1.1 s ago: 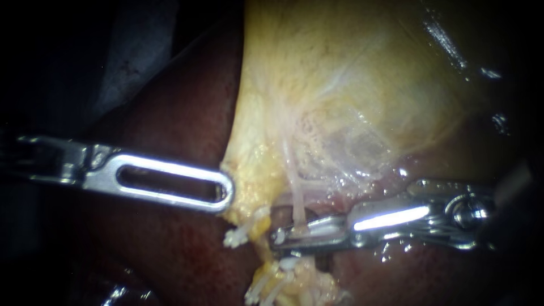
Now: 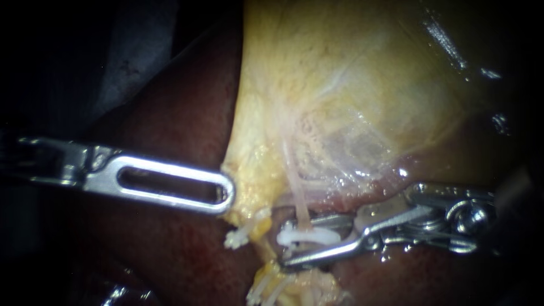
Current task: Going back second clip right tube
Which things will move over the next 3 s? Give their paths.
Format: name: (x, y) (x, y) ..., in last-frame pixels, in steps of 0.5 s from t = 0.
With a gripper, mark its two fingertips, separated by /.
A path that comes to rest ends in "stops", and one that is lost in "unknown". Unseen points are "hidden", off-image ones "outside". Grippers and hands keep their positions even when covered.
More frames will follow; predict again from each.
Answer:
white surgical clip: (308, 236) (309, 236) (309, 236) (310, 236) (313, 236) (317, 237) (321, 238)
left gripper: (235, 193)/(230, 196) (235, 194)/(230, 197) (235, 194)/(231, 197) (235, 194)/(231, 197) (245, 196)/(240, 200) (260, 201)/(256, 204) (275, 205)/(271, 208)
right gripper: (280, 228)/(279, 264) (275, 225)/(277, 272) (278, 226)/(280, 275) (316, 204)/(321, 254) (340, 181)/(348, 235) (351, 163)/(359, 220) (362, 144)/(370, 206)

